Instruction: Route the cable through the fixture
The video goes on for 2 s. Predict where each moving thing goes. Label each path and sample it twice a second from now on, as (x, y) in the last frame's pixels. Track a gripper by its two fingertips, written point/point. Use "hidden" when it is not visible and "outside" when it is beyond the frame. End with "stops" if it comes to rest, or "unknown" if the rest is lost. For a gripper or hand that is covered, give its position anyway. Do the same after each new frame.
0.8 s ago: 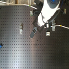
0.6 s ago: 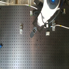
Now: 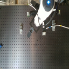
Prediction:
white cable with colored bands: (38, 20) (37, 20) (37, 21) (37, 20) (37, 19)
robot gripper: (37, 21)/(39, 22) (37, 23)/(38, 23) (36, 24)/(38, 24) (38, 22)/(39, 23) (38, 21)/(39, 21)

